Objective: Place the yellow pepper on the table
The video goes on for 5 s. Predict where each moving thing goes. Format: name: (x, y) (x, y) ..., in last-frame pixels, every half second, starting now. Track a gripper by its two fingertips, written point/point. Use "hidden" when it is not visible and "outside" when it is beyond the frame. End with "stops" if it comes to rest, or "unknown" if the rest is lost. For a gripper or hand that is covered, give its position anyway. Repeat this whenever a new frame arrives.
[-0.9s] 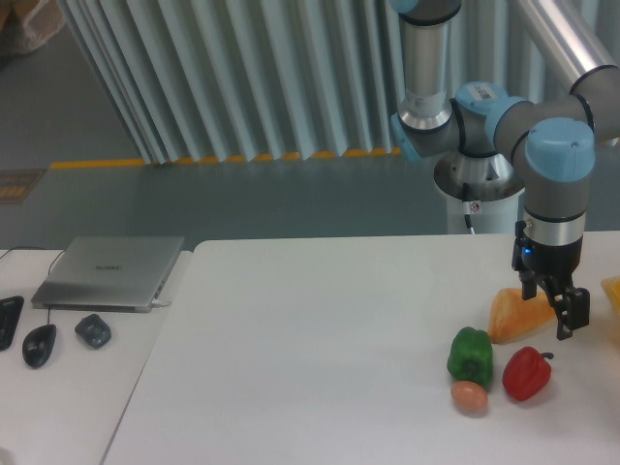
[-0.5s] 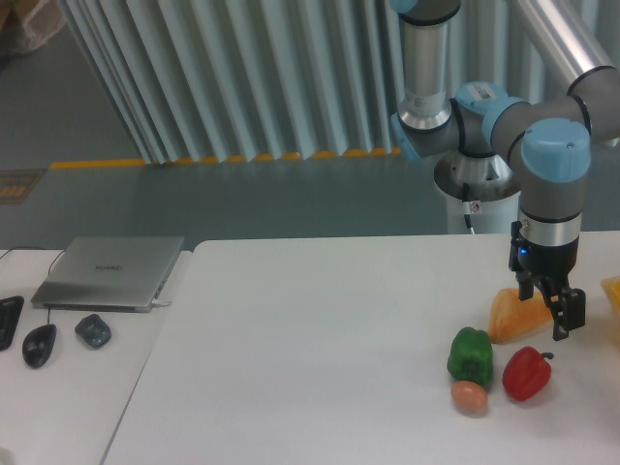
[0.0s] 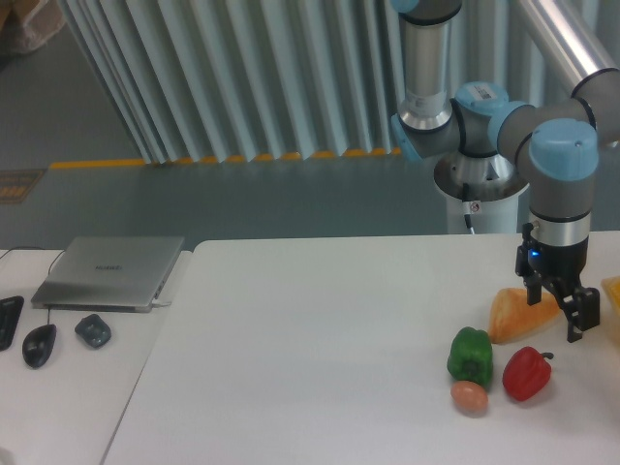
gripper: (574, 341)/(535, 307) outside/(576, 308) outside outside outside outside outside outside outside outside outside

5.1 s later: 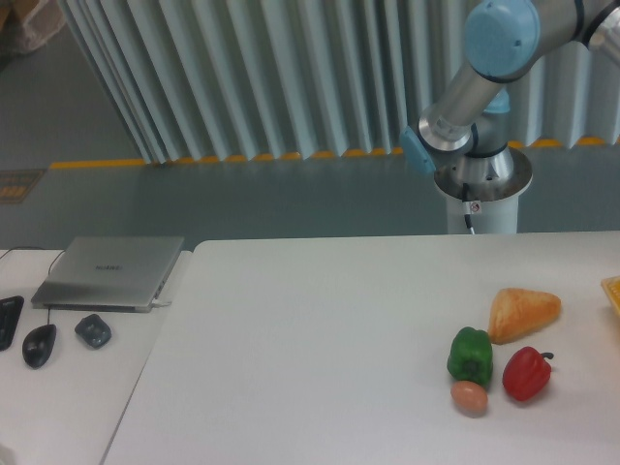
yellow bell pepper: hidden hidden (603, 329) (568, 330) (518, 324) (477, 314) (469, 313) (486, 319) (502, 322) (499, 320) (495, 322)
green bell pepper: (471, 357) (471, 357) (471, 357) (471, 357) (467, 357) (461, 355) stops
gripper: outside outside outside (580, 345)/(542, 328) (535, 334)/(511, 311) (479, 321)/(461, 298) (488, 324)/(470, 302) (505, 333)/(485, 313) (527, 334)/(506, 315) (517, 326)/(497, 306) (515, 331)/(493, 310)

